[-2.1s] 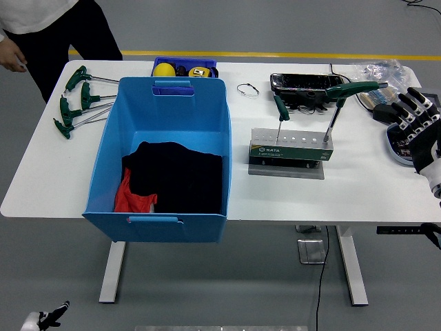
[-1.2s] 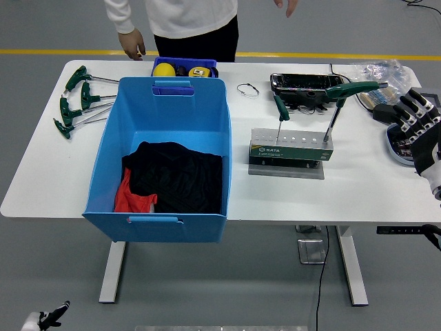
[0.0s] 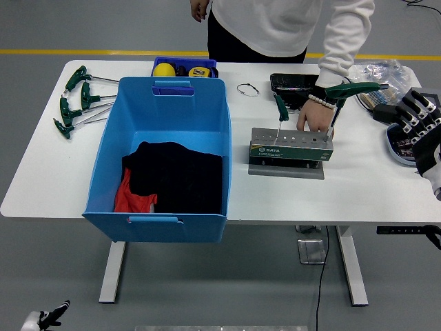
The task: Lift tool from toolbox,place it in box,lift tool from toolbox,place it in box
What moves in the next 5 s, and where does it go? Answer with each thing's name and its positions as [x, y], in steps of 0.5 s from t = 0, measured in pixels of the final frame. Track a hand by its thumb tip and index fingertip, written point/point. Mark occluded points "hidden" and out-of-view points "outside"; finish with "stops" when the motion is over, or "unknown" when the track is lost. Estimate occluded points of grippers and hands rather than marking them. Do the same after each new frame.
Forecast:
right robot hand: [393, 118]/[413, 92] [413, 105]/[430, 79] [420, 62]/[419, 34] [340, 83]/[357, 30] [325, 91]/[338, 51] [321, 92]/[332, 71] [322, 99]/[339, 80] [326, 101]/[345, 83] [324, 103]/[345, 83] stops
left robot hand: [70, 301]/[61, 323] [70, 300]/[63, 323] [71, 300]/[65, 323] [70, 299]/[63, 322] [69, 299]/[61, 322] [68, 298]/[60, 322] [68, 298]/[60, 321] [70, 297]/[62, 319] [71, 296]/[63, 317] [72, 294]/[63, 315] [72, 290]/[63, 311]

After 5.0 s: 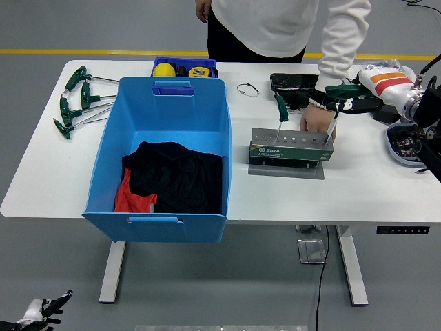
large green T-handle hex key: [342, 108] [340, 108] [342, 100] [345, 90] [348, 76] [352, 50] [311, 42] [246, 62] [195, 124] [182, 161] [168, 185]
right robot hand: [326, 106]/[347, 84] [329, 108]/[348, 84] [331, 100]/[354, 78] [333, 91]/[360, 69] [336, 76]/[365, 55] [340, 51]/[372, 26] [298, 46]/[334, 17] [232, 68]/[267, 33] [184, 132]/[196, 87] [181, 165]/[178, 125] [178, 160]/[175, 124]
left robot hand: [72, 290]/[63, 311] [72, 290]/[64, 310] [71, 291]/[63, 312] [69, 293]/[61, 315] [67, 298]/[59, 319] [64, 300]/[56, 322] stops
human hand on the left: [209, 17]/[206, 23] [209, 17]/[206, 23] [207, 19]/[204, 23] [206, 20]/[203, 25] [202, 22]/[199, 28] [181, 33]/[178, 39] outside [181, 6]/[179, 12] outside outside outside
human hand on the right: [302, 134]/[314, 141] [303, 134]/[314, 141] [300, 131]/[311, 139] [296, 127]/[307, 136] [296, 122]/[307, 132] outside outside [202, 9]/[205, 18] [294, 30]/[298, 35] outside outside

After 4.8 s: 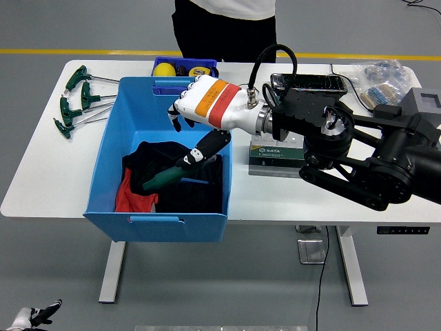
large green T-handle hex key: [175, 178] [158, 195] stops
small green T-handle hex key: hidden [280, 119] [280, 119] [280, 119] [280, 119] [280, 119] [279, 120] [280, 124] [283, 126] [289, 126] [288, 122]
green and silver tool stand: [290, 153] [290, 153] [290, 153] [290, 153] [290, 153] [290, 153] [290, 153] [290, 155] [292, 156] [298, 158] [297, 157]
right robot hand: [176, 164]/[178, 131] [181, 153]/[170, 113] [214, 139]/[209, 101] [243, 135]/[245, 102] [249, 143]/[255, 115] [262, 144]/[273, 120] [261, 149]/[273, 124] [267, 153]/[278, 128] [278, 154]/[285, 129] [279, 153]/[290, 129] [274, 147]/[289, 122]
left robot hand: [61, 300]/[52, 321] [61, 301]/[52, 322] [62, 300]/[53, 321] [64, 298]/[55, 320] [65, 295]/[56, 317] [66, 289]/[58, 311] [67, 287]/[58, 307] [69, 283]/[61, 304] [69, 281]/[61, 301] [68, 281]/[60, 302] [66, 284]/[58, 305]
human hand on the left: outside outside [189, 3]/[187, 7] [196, 5]/[194, 8] [202, 6]/[200, 10] stops
human hand on the right: outside [347, 3]/[351, 8] [295, 93]/[306, 98] [264, 125]/[280, 134] [262, 127]/[277, 136] [263, 129]/[275, 136] [263, 131]/[274, 137] [265, 133]/[275, 139] [267, 133]/[277, 139] [272, 133]/[281, 140] [272, 133]/[281, 140]

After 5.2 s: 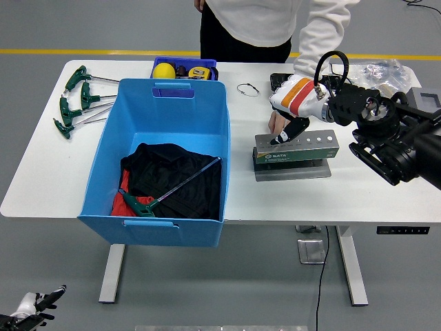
small green T-handle hex key: [287, 119] [294, 97] [248, 65] [196, 86] [175, 149] [165, 165] [170, 162] stops
right robot hand: [270, 143]/[287, 118] [271, 117]/[287, 88] [222, 85]/[245, 54] [169, 104]/[193, 73] [162, 163]/[169, 128] [175, 174]/[156, 124] [210, 156]/[193, 100] [290, 121]/[287, 78] [361, 118]/[368, 90] [408, 140]/[427, 116] [422, 131]/[431, 106]
left robot hand: [65, 285]/[56, 307] [58, 296]/[50, 317] [58, 299]/[49, 321] [61, 296]/[52, 318] [63, 293]/[54, 314] [63, 292]/[54, 314] [64, 296]/[55, 317] [64, 303]/[55, 325] [67, 308]/[58, 329] [72, 312]/[63, 330] [73, 305]/[63, 328]
human hand on the left: [203, 8]/[201, 12] [205, 9]/[203, 13] [198, 11]/[196, 17] [181, 24]/[177, 31] [138, 35]/[131, 40] [93, 36]/[87, 42] outside outside outside outside outside
human hand on the right: [271, 132]/[279, 139] [276, 132]/[285, 138] [255, 112]/[263, 118] [234, 87]/[242, 92] outside outside outside outside outside outside outside

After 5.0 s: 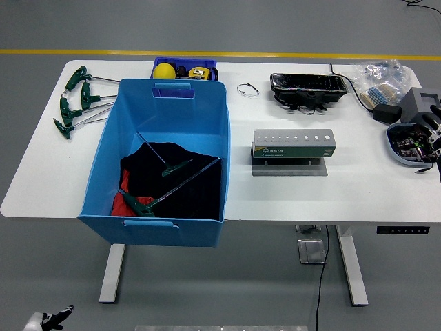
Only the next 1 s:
right robot hand: [422, 131]/[431, 106] [418, 121]/[434, 99] [414, 124]/[431, 100]

